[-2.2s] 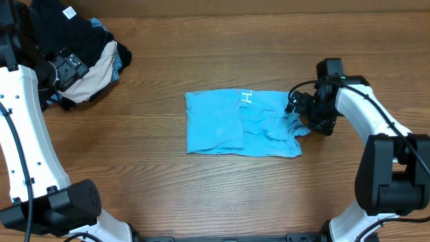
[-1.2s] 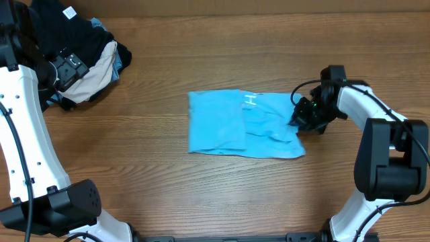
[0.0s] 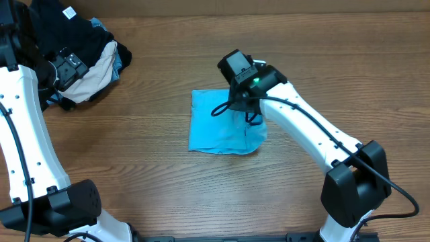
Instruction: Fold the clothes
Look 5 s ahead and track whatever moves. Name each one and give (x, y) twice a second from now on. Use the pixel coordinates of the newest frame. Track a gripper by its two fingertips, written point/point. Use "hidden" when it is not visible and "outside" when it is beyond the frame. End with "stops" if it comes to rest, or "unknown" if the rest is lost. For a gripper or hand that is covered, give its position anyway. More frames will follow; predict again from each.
light blue t-shirt: (227, 122) (214, 126) (208, 126) (208, 128) (207, 130) (205, 134) (203, 135) (201, 137) (199, 138) stops
robot's right gripper: (247, 103)/(247, 103) (214, 120)/(215, 120) (181, 130)/(194, 130) (185, 125)/(205, 126) (192, 143)/(193, 143) (176, 162)/(180, 162) (193, 97)/(225, 100) (176, 111)/(203, 112) (177, 111)/(185, 111) (167, 128)/(174, 127) (166, 140)/(185, 137)

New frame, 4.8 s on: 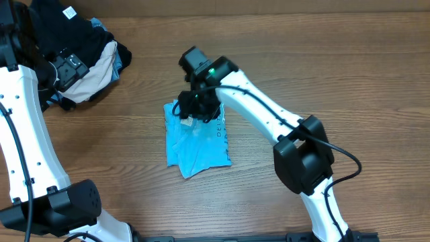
light blue t-shirt: (197, 138) (196, 139) (193, 140) (192, 141) (192, 141) (193, 141) (195, 140) (176, 123) (127, 86) (77, 49) (56, 34)
robot's left gripper: (51, 105)/(82, 77) (51, 106)/(82, 77) (51, 106)/(82, 77) (107, 125)/(135, 105) (150, 137)/(171, 123) (166, 137)/(186, 129) (171, 135)/(190, 127) (182, 130)/(183, 130) (172, 67)/(172, 67) (71, 15)/(71, 14) (53, 17)/(53, 16)
robot's right gripper: (183, 119)/(199, 119) (164, 149)/(183, 145) (160, 153)/(180, 152) (245, 84)/(275, 94) (247, 85)/(277, 93) (248, 89)/(277, 97) (247, 89)/(277, 97) (247, 89)/(277, 97) (248, 90)/(278, 98) (250, 95)/(280, 102) (251, 97)/(281, 104)

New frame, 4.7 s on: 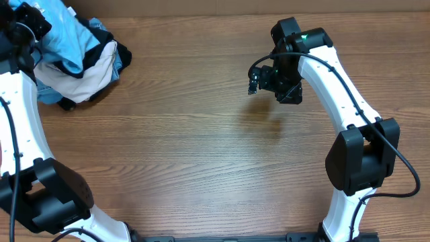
robot's left gripper: (35, 14)/(36, 13) (51, 21)/(53, 20) (12, 65)/(31, 37) outside (41, 29)/(43, 28) (33, 14)/(34, 14) (41, 14)/(41, 14) (81, 37)/(81, 37) outside (96, 17)/(143, 27) (72, 170)/(131, 188)
robot's right gripper: (250, 95)/(281, 102) (251, 97)/(281, 104) (251, 97)/(281, 104) (251, 97)/(281, 104) (251, 98)/(282, 106) (251, 98)/(282, 105) (251, 98)/(282, 105) (251, 97)/(281, 104) (252, 97)/(284, 106) (302, 117)/(342, 132) (341, 165)/(378, 183)

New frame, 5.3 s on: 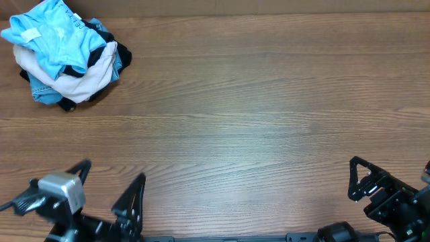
robot's left gripper: (91, 159)/(142, 171) (114, 149)/(151, 145) (114, 151)/(151, 146) (114, 151)/(151, 146) (114, 151)/(151, 146) (115, 154)/(151, 148) (115, 154)/(151, 148) (115, 154)/(151, 148) (115, 156)/(152, 151) (138, 134)/(172, 145) (135, 138)/(170, 150)
robot's right gripper: (346, 158)/(382, 177) (347, 157)/(383, 176) (347, 157)/(383, 176) (382, 164)/(414, 192) (330, 130)/(362, 136) (322, 127)/(354, 126) (302, 137)/(336, 134) stops

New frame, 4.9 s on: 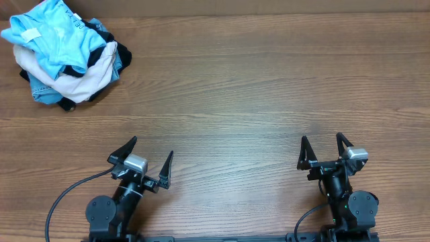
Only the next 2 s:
robot's left gripper: (137, 138)/(172, 151) (110, 144)/(145, 140) (103, 145)/(139, 139) stops

